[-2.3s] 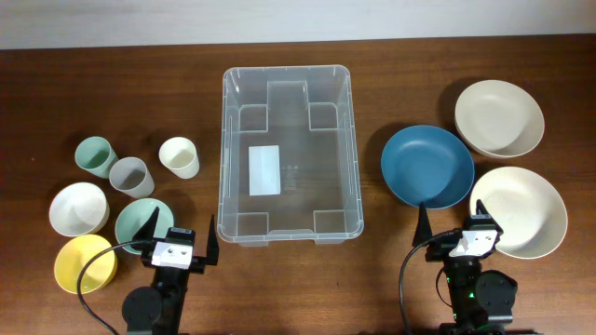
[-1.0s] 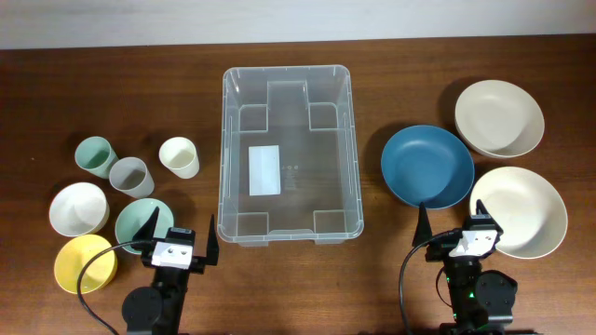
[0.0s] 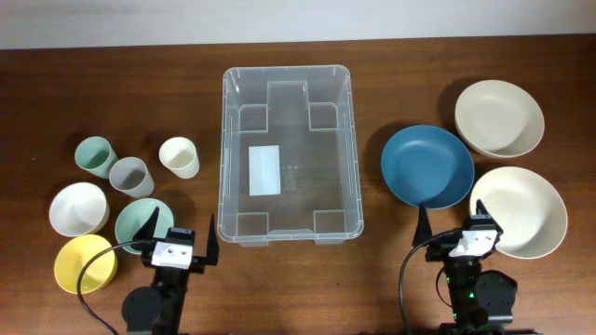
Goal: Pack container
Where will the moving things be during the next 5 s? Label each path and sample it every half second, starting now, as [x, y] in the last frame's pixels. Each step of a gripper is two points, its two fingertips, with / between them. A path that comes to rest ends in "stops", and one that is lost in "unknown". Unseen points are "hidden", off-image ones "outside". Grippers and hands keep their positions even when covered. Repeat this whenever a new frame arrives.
robot's left gripper: [159, 208]/[211, 215] [159, 208]/[211, 215] [159, 208]/[211, 215] [158, 208]/[210, 213] [154, 188]/[207, 192] [155, 154]/[207, 158] stops
robot's right gripper: [423, 204]/[473, 202] [423, 204]/[473, 202] [423, 204]/[473, 202] [422, 206]/[471, 205] [427, 194]/[477, 197] [424, 176]/[475, 178] [417, 178]/[466, 183] [444, 154]/[488, 166] [441, 164]/[480, 168] [438, 162]/[475, 163] [439, 162]/[473, 163]

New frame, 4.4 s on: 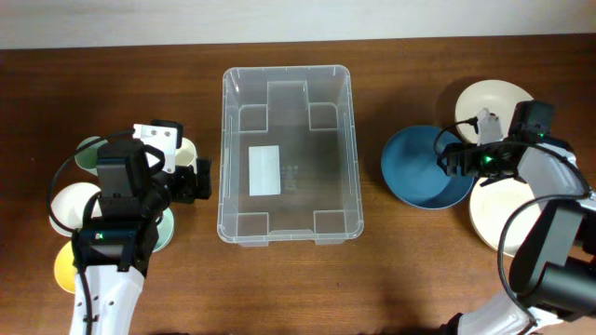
large blue bowl: [427, 167] [427, 167] [427, 167] [420, 163] [416, 147] [384, 112] [315, 108] [292, 133] [293, 139] stops
robot's left gripper: [158, 155]/[209, 159] [158, 156]/[209, 160] [160, 157]/[210, 161] [160, 157]/[210, 161] [156, 155]/[207, 159] [121, 163]/[173, 154] [100, 168]/[154, 155] [89, 154]/[147, 142] [91, 156]/[148, 145] [123, 140]/[178, 146] [125, 139]/[180, 147]
robot's right gripper: [439, 162]/[476, 163] [438, 162]/[474, 163] [441, 162]/[469, 162] [442, 163]/[454, 164] [448, 159]/[448, 159] [454, 88]/[454, 88] [335, 92]/[335, 92] [325, 110]/[325, 110] [322, 116]/[334, 111] [406, 68]/[436, 58] [450, 103]/[480, 97]

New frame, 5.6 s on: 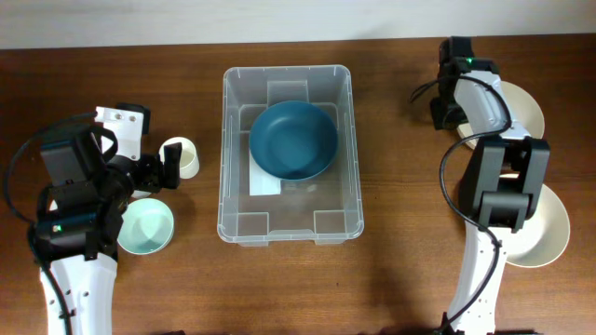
large beige bowl: [499, 118] [505, 119] [508, 109] [509, 93] [509, 77] [350, 57] [287, 108] [280, 127] [288, 137] [293, 140] [293, 140]
robot's left gripper: [125, 139]/[180, 147] [125, 139]/[180, 147] [125, 139]/[180, 147] [125, 139]/[180, 147] [126, 139]/[180, 147] [126, 139]/[180, 147] [126, 139]/[180, 147] [67, 168]/[126, 155] [36, 188]/[92, 164] stops
robot's right gripper: [449, 124]/[478, 117] [457, 123]/[487, 118] [465, 123]/[478, 121] [470, 122]/[470, 122] [462, 101]/[462, 101] [306, 102]/[306, 102] [267, 154]/[267, 154] [265, 168]/[265, 168] [266, 178]/[270, 167] [323, 96]/[340, 88] [486, 129]/[527, 154]

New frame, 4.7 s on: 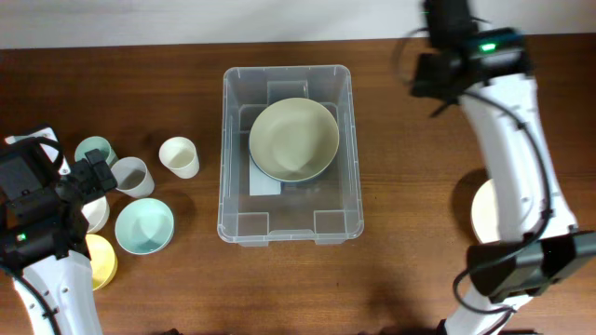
large cream bowl: [521, 220] [521, 220] [521, 220] [519, 208] [456, 129] [364, 90] [312, 126] [292, 140] stops
robot's left gripper: [38, 187]/[94, 163] [43, 185]/[98, 161] [44, 184]/[99, 161] [44, 184]/[99, 161] [44, 184]/[99, 161] [44, 184]/[99, 161] [44, 184]/[99, 161] [54, 179]/[108, 157] [121, 141]/[176, 139] [81, 131]/[136, 122] [45, 176]/[88, 151]
robot's right gripper: [426, 84]/[468, 91] [469, 164]/[507, 188] [470, 190]/[488, 201] [482, 196]/[482, 196] [430, 99]/[430, 99] [287, 144]/[287, 144] [280, 161]/[285, 143] [342, 95]/[369, 81] [504, 153]/[529, 164] [494, 194]/[521, 207] [494, 194]/[521, 206]

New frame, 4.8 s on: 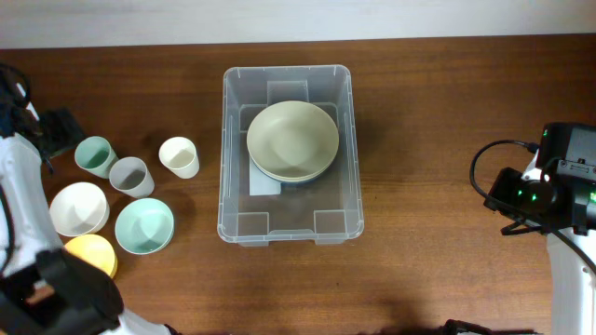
green cup: [96, 156] [97, 156] [99, 150] [206, 127] [282, 149] [336, 201] [330, 212] stops
robot's left gripper: [24, 161]/[71, 135] [68, 173]/[95, 156] [84, 159]/[85, 158] [148, 82]/[148, 82] [310, 169]/[310, 169] [323, 193]/[324, 193] [308, 190]/[330, 199] [179, 115]/[209, 114] [91, 165]/[118, 151] [112, 201]/[138, 186] [119, 187]/[126, 183]

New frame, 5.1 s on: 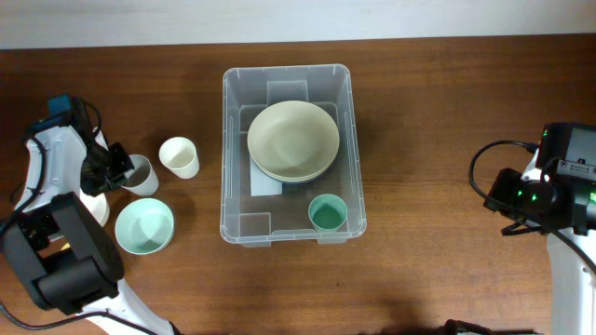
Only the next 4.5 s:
grey cup: [137, 175] [221, 174] [305, 172] [325, 183] [328, 196] [331, 209] stops
cream cup: [179, 157] [179, 157] [179, 157] [179, 157] [179, 157] [179, 157] [180, 155] [192, 113] [272, 139] [331, 185]
robot's left gripper: [123, 185]/[123, 185] [101, 132]/[101, 132] [291, 157]/[291, 157] [320, 192]/[321, 192] [314, 190]/[317, 192] [126, 119]/[160, 111] [167, 167]/[181, 162] [168, 145]/[169, 145] [275, 122]/[276, 122] [322, 189]/[323, 190]

